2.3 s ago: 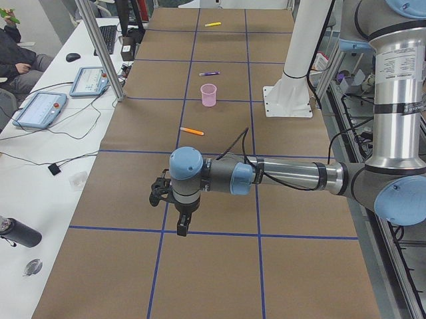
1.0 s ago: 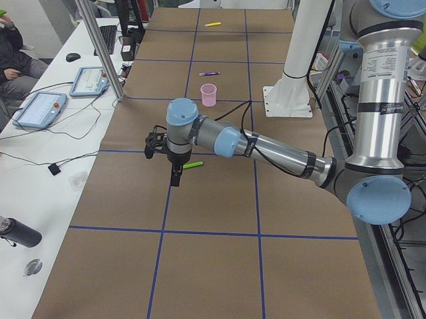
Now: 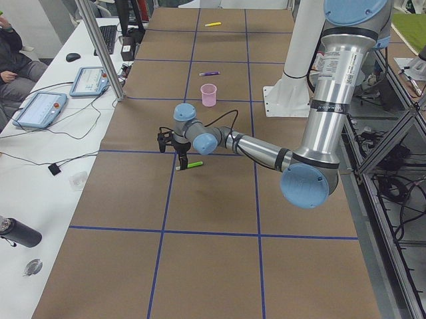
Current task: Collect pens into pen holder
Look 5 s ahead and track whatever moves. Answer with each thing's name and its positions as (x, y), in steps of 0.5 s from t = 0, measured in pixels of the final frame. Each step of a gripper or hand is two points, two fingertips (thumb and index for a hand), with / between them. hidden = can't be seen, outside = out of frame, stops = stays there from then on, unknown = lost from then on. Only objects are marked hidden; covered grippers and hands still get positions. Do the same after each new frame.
robot's left gripper: (183, 169)/(180, 154) (183, 172)/(181, 157) (181, 170)/(180, 158) (182, 171)/(181, 161) (182, 171)/(181, 163) (182, 171)/(181, 164) stops

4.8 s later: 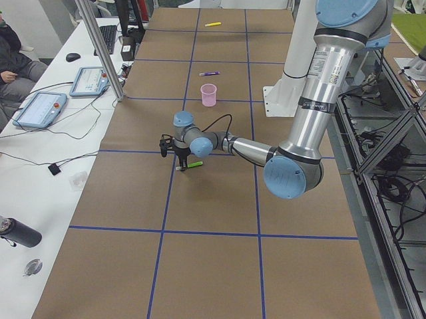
green marker pen: (189, 165) (189, 161) (190, 156) (183, 136) (175, 111) (169, 92) (168, 86) (168, 83) (168, 83) (169, 84) (173, 82)
person's left hand: (0, 16)/(1, 13) outside outside outside outside (13, 6)/(18, 2) (11, 5)/(15, 2) stops
robot's left gripper: (183, 171)/(183, 167) (184, 169)/(183, 166) (181, 154)/(181, 151) (165, 123)/(165, 120) (163, 102)/(162, 99) (159, 90)/(159, 87) (158, 85)/(158, 82) (161, 85)/(161, 82) stops
robot's right gripper: (213, 0)/outside (212, 0)/outside (211, 0)/outside (211, 1)/outside (211, 9)/(210, 4) (211, 18)/(209, 13) (211, 24)/(209, 19) (211, 25)/(210, 21) (212, 27)/(210, 23) stops

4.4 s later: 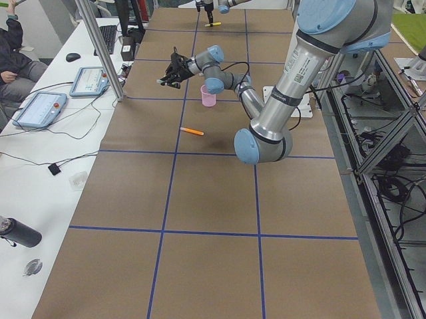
green marker pen: (168, 84) (172, 83) (176, 81) (182, 79) (195, 74) (203, 73) (203, 78) (205, 83) (207, 87) (207, 91) (208, 93)
yellow marker pen: (213, 25) (210, 22) (206, 19) (204, 17) (203, 15) (202, 13) (201, 14) (199, 13) (197, 13) (191, 14) (188, 20)
green-handled stick tool: (4, 4) (6, 3) (8, 3) (9, 3) (6, 5) (5, 7) (6, 12) (6, 15) hidden hidden (6, 13)
person's left hand: (9, 5)/(13, 2) (9, 6)/(14, 2) (10, 6)/(15, 2) (10, 6)/(15, 3) (8, 7)/(13, 3) (7, 9)/(11, 5) (4, 13)/(8, 9) (3, 15)/(7, 11) outside outside (6, 14)/(11, 10)
robot's left gripper: (162, 85)/(161, 82) (162, 85)/(161, 82) (163, 83)/(163, 80) (175, 80)/(175, 77) (191, 71)/(191, 68) (197, 74)/(198, 71) (194, 79)/(195, 77) (199, 81)/(199, 79) (200, 84)/(201, 80) (201, 79)/(206, 67) (195, 86)/(198, 72)
robot's right gripper: (212, 27)/(210, 24) (211, 27)/(211, 26) (206, 23)/(206, 23) (201, 18)/(201, 17) (200, 15)/(200, 15) (200, 15)/(200, 14) (199, 15)/(198, 15) (198, 16)/(197, 15) (196, 14)/(196, 13) (190, 14)/(189, 13) (185, 17)/(184, 17)

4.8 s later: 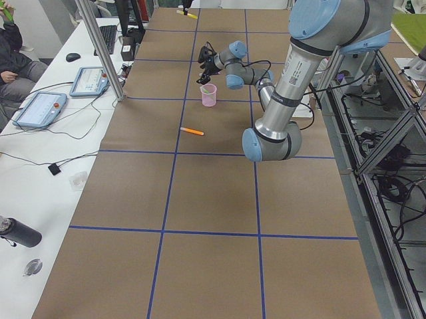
yellow marker pen: (187, 14) (190, 31) (193, 47) (196, 64) (197, 68) (199, 71) (200, 73) stops
person's left hand: (7, 13)/(11, 9) (6, 15)/(10, 12) (4, 17)/(9, 15) (3, 20)/(8, 19) (3, 18)/(8, 16) (3, 16)/(7, 13) (3, 16)/(7, 13) (3, 17)/(7, 15) (6, 16)/(11, 14) (12, 14)/(19, 11) (13, 15)/(19, 13)
robot's left gripper: (198, 82)/(202, 68) (191, 92)/(192, 79) (185, 107)/(188, 95) (182, 122)/(187, 111) (180, 130)/(186, 119) (181, 133)/(187, 123) (183, 133)/(188, 125) (186, 134)/(190, 126) (186, 133)/(189, 127) (187, 131)/(188, 129) (179, 123)/(180, 121)
robot's right gripper: (185, 15)/(185, 15) (185, 28)/(184, 27) (191, 52)/(190, 51) (193, 64)/(192, 64) (195, 69)/(194, 69) (198, 72)/(196, 72) stops

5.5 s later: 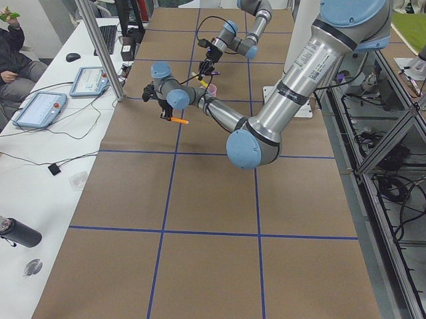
yellow marker pen: (200, 80) hidden hidden hidden hidden (208, 92) stops
orange marker pen: (176, 120) (172, 113) (168, 106) (166, 96) (168, 85) (187, 78) (193, 79) (194, 81) stops
green-handled stick tool: (10, 15) hidden hidden hidden hidden hidden hidden hidden hidden (1, 9) (2, 8)
person's left hand: (9, 18)/(15, 17) (6, 18)/(10, 17) (2, 18)/(5, 17) (0, 18)/(2, 16) (0, 17)/(1, 15) (0, 16)/(1, 14) (0, 16)/(1, 13) (0, 15)/(1, 13) (0, 14)/(3, 11) (1, 11)/(4, 8) (3, 10)/(8, 7)
robot's left gripper: (170, 121)/(171, 118) (168, 120)/(169, 118) (162, 111)/(163, 108) (155, 97)/(157, 95) (158, 85)/(159, 82) (181, 77)/(182, 74) (190, 74)/(191, 72) (190, 79)/(190, 76) stops
robot's right gripper: (198, 80)/(197, 79) (201, 83)/(200, 83) (204, 80)/(199, 77) (202, 67)/(200, 63) (200, 57)/(201, 52) (200, 57)/(204, 51) (202, 67)/(204, 60) (204, 72)/(205, 65) (205, 74)/(206, 67) (207, 76)/(207, 69) (208, 76)/(208, 72)

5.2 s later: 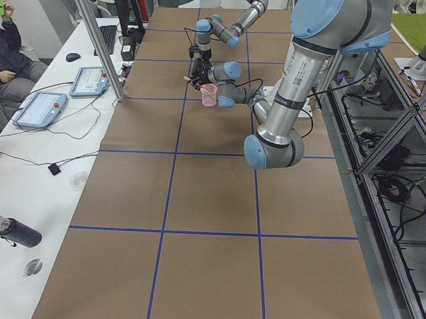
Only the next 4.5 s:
orange marker pen: (194, 82) (194, 82) (194, 82) (195, 82) (196, 82) (197, 82) (198, 83) (199, 85) (200, 87) (206, 89)
green-handled stick tool: (2, 7) (26, 15) (51, 23) (63, 27) stops
person's left hand: (5, 9)/(9, 6) (23, 18)/(28, 17) (42, 26)/(47, 28) (52, 31)/(57, 33) stops
robot's left gripper: (189, 82)/(190, 79) (189, 82)/(190, 80) (189, 82)/(190, 80) (190, 80)/(190, 77) (192, 79)/(193, 77) (193, 81)/(193, 78) (192, 84)/(193, 81) (193, 84)/(194, 82) (194, 85)/(195, 83) (195, 85)/(199, 74)
robot's right gripper: (208, 76)/(208, 72) (208, 75)/(208, 74) (205, 71)/(205, 69) (202, 67)/(202, 66) (202, 66)/(202, 65) (201, 65)/(201, 64) stops

